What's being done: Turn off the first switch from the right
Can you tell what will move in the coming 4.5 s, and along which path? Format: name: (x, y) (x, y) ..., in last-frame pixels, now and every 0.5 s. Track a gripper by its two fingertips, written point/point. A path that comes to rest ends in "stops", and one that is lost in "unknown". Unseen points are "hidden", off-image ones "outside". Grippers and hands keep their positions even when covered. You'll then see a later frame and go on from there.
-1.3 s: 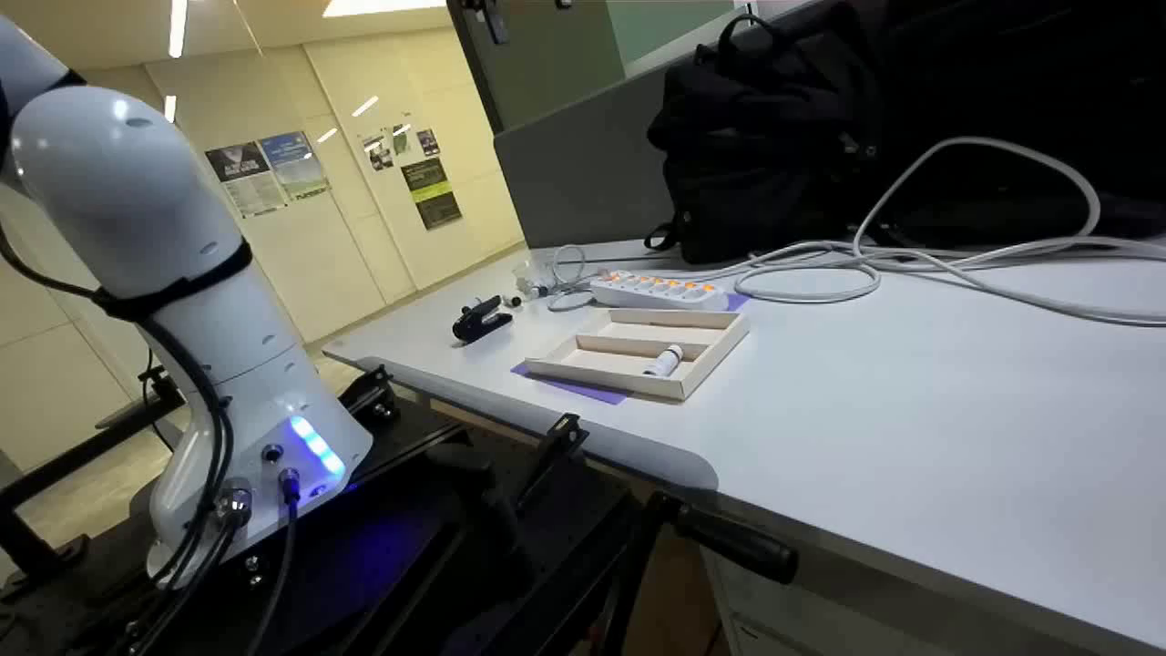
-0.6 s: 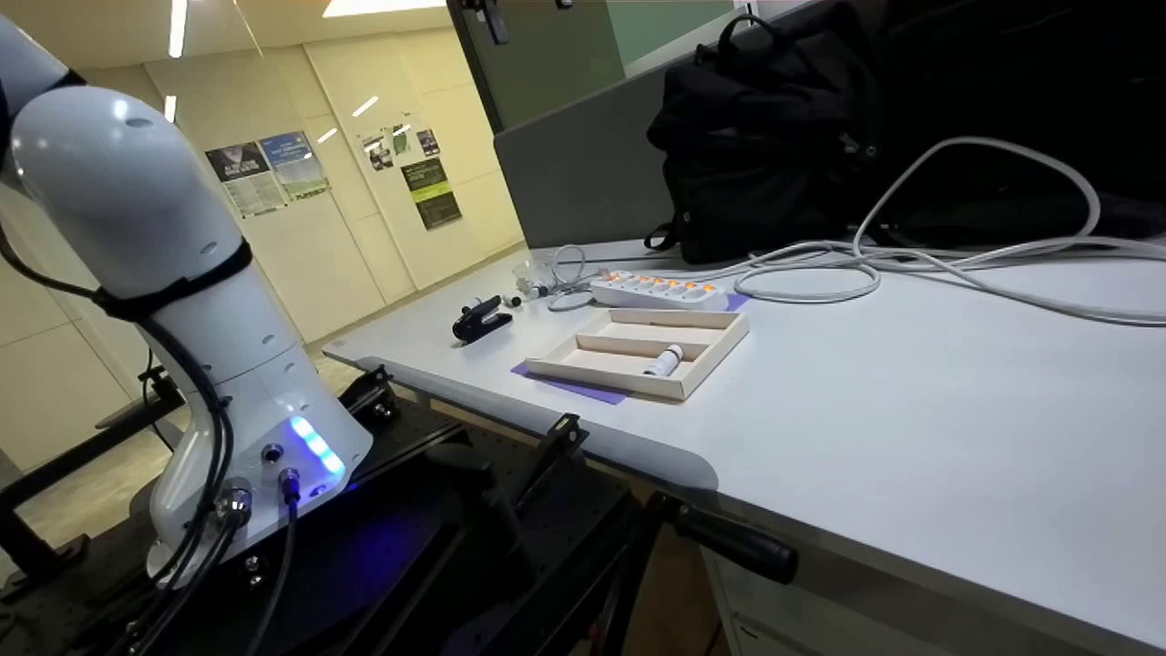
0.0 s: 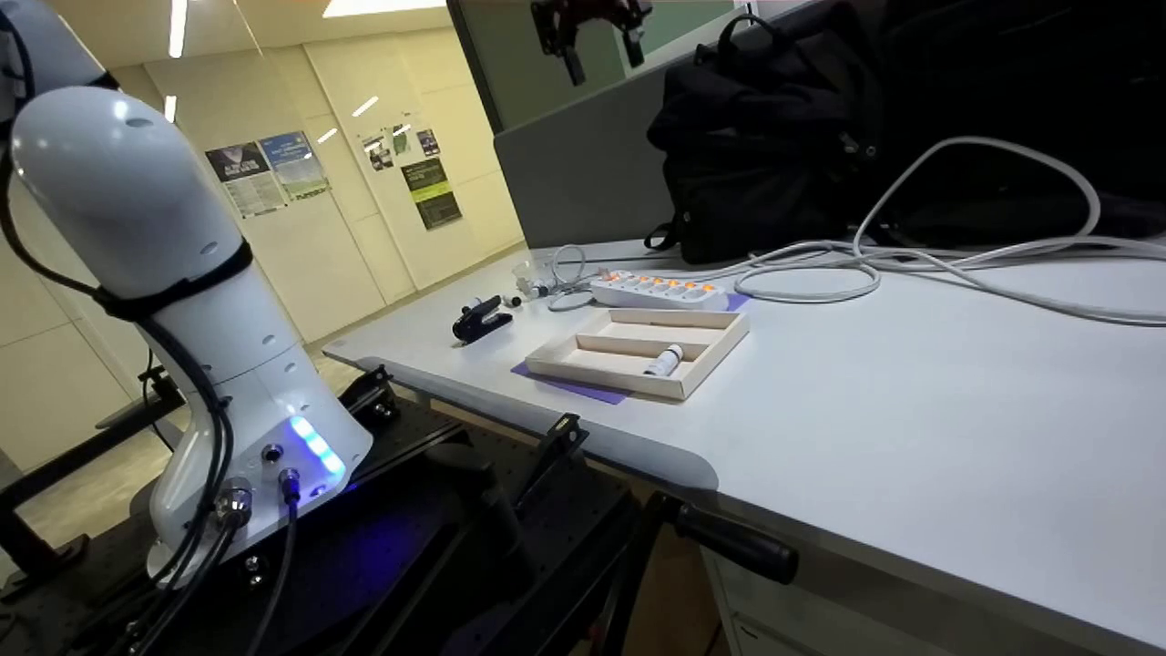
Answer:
gripper: (637, 62)/(583, 81) (686, 145)/(658, 148) (679, 173)/(674, 173) (679, 198)/(678, 198) (689, 253)/(689, 253) (701, 265)/(700, 265) (707, 278)/(706, 278) (710, 285)/(710, 285) (708, 284)/(708, 284) (691, 270)/(691, 270)

